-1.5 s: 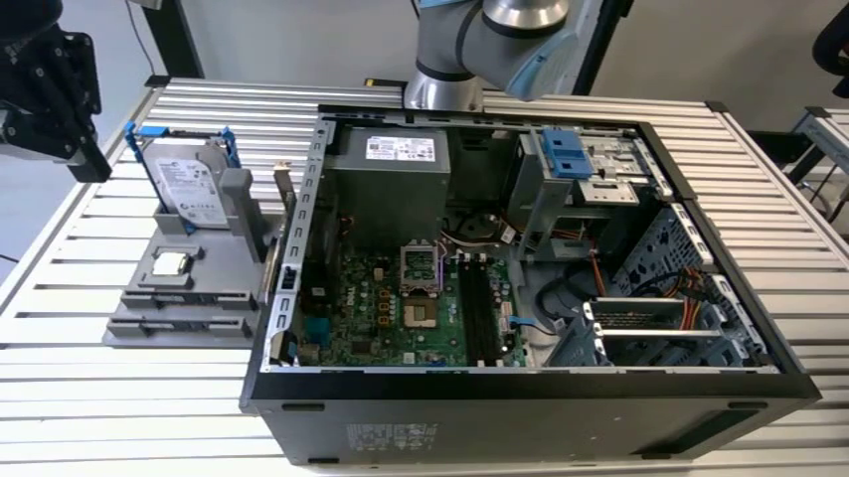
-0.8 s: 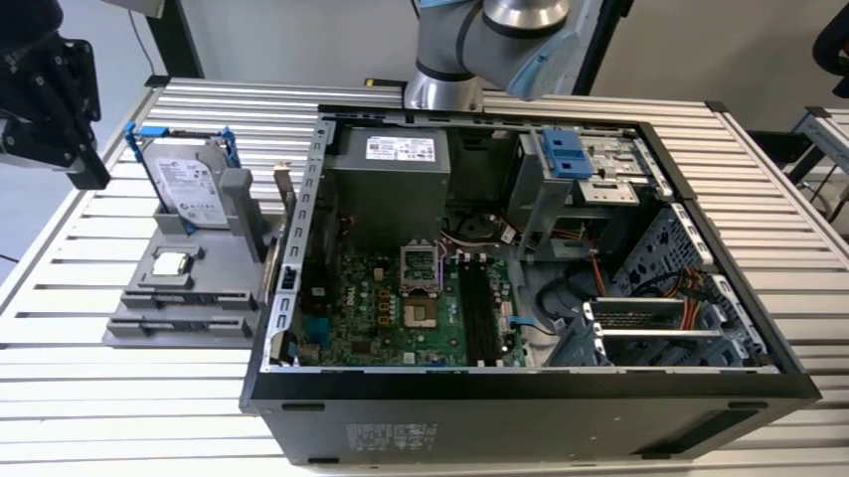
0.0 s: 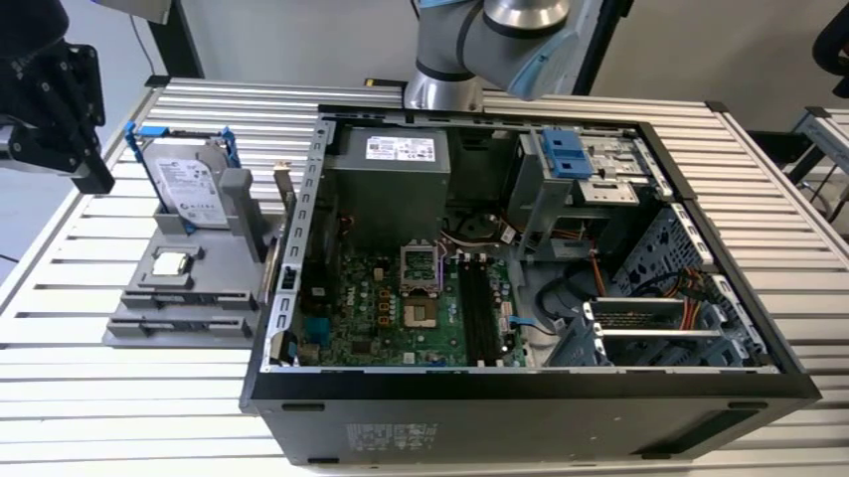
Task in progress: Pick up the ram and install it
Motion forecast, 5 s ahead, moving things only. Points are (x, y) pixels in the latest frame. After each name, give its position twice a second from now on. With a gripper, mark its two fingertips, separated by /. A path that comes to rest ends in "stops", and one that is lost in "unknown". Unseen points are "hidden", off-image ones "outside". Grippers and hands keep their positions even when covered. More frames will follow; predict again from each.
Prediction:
gripper: (99, 185)/(99, 185) (99, 186)/(99, 186) (99, 186)/(99, 186) (110, 140)/(70, 215) (110, 141)/(70, 215) (110, 141)/(70, 216) (113, 145)/(73, 220) (115, 150)/(76, 224) (119, 155)/(80, 230) (123, 163)/(86, 237) (126, 166)/(89, 240)

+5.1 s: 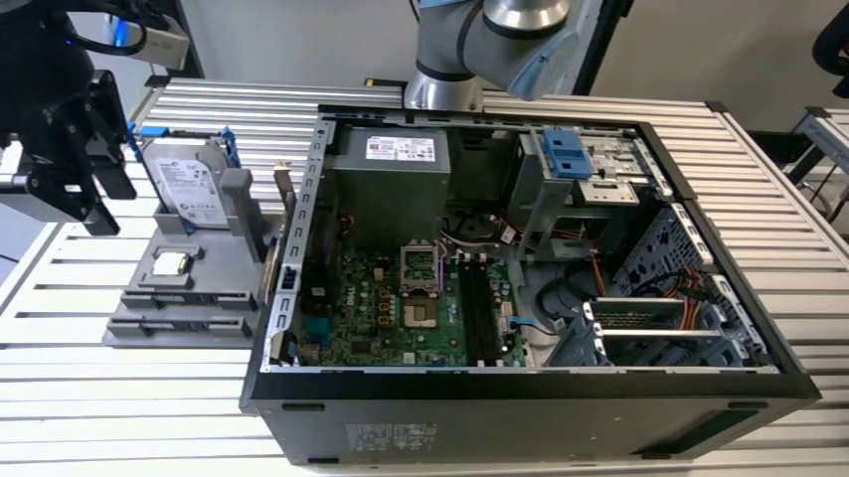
gripper: (126, 167)/(89, 241) (127, 171)/(92, 245) (132, 178)/(98, 252) (137, 185)/(104, 259) (141, 192)/(109, 265) (145, 199)/(114, 272) (147, 204)/(117, 276) (149, 208)/(120, 280) (153, 213)/(125, 285) (157, 218)/(129, 290) (159, 222)/(132, 294)

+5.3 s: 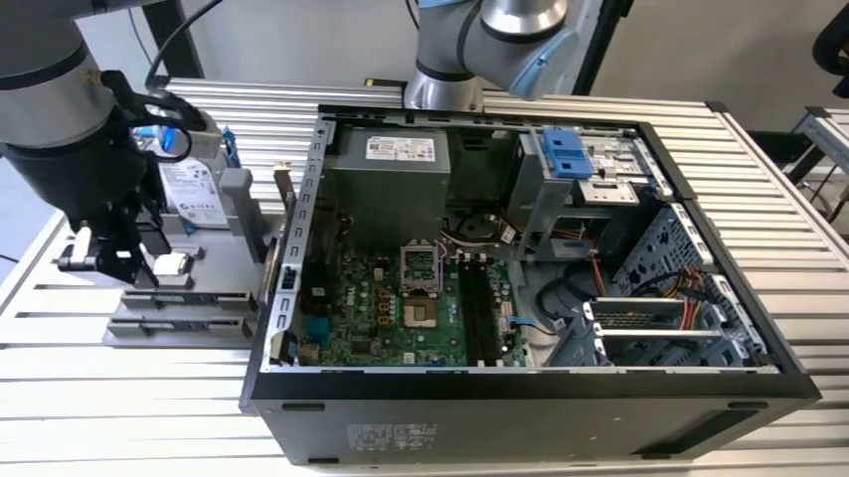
gripper: (161, 226)/(133, 296) (165, 249)/(139, 321) (168, 253)/(140, 325) (171, 257)/(143, 328) (174, 261)/(146, 332) (176, 265)/(149, 336) (178, 268)/(151, 338) (179, 271)/(153, 341) (181, 274)/(155, 344) (182, 279)/(156, 349) (183, 281)/(156, 351)

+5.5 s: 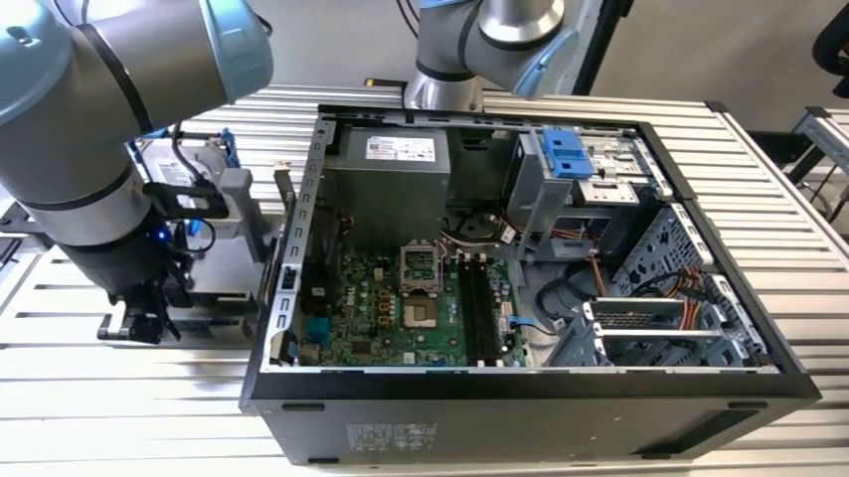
gripper: (184, 282)/(157, 352) (185, 284)/(159, 354) (185, 285)/(159, 354) (185, 285)/(159, 354) (177, 323)/(177, 323) (177, 323)/(177, 323) (177, 323)/(177, 323) (177, 323)/(177, 323) (177, 323)/(177, 323) (175, 321)/(175, 321) (172, 317)/(172, 317)

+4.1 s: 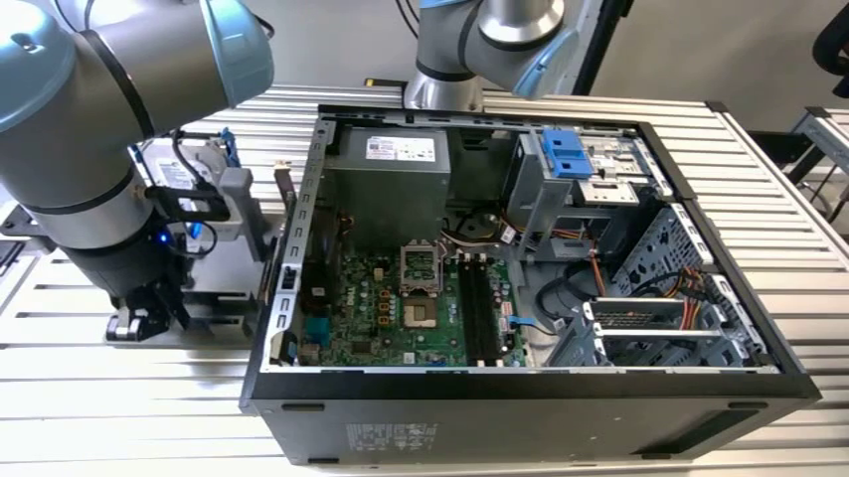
RAM stick: (179, 326) (177, 322) (174, 317) (172, 313) (169, 309) (167, 307) (165, 305) (161, 300) (157, 294) (152, 288) (148, 281)
gripper: (177, 323)/(177, 323) (175, 320)/(175, 320) (172, 316)/(172, 316) (169, 312)/(169, 312) (167, 309)/(167, 309) (165, 307)/(165, 307) (164, 304)/(164, 304) (161, 299)/(161, 299) (156, 293)/(156, 293) (152, 287)/(152, 287) (147, 280)/(147, 280)

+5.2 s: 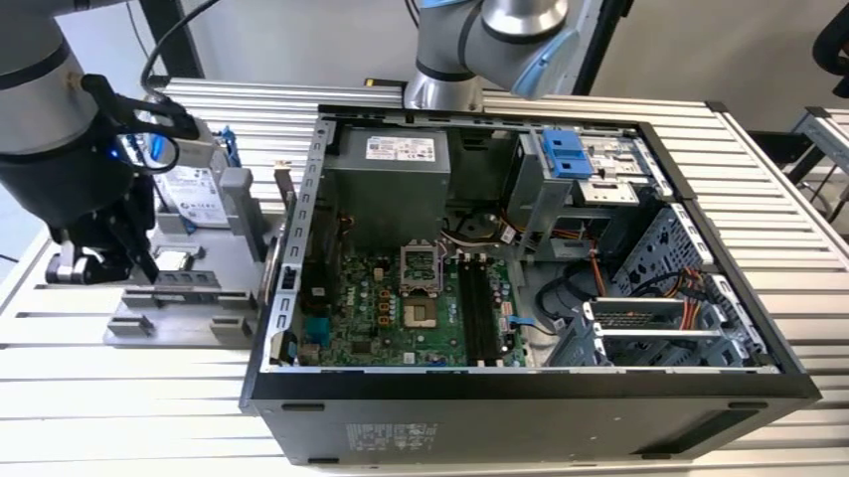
RAM stick: (146, 278) (141, 270) (136, 261) (130, 252) (125, 244) (119, 236) (113, 227) (106, 220) (101, 211) stops
gripper: (145, 277)/(145, 277) (140, 269)/(140, 269) (134, 261)/(134, 261) (129, 252)/(129, 252) (122, 243)/(122, 243) (116, 234)/(116, 234) (111, 226)/(111, 226) (105, 218)/(105, 218) (99, 209)/(99, 209) (95, 202)/(95, 202) (95, 202)/(95, 202)

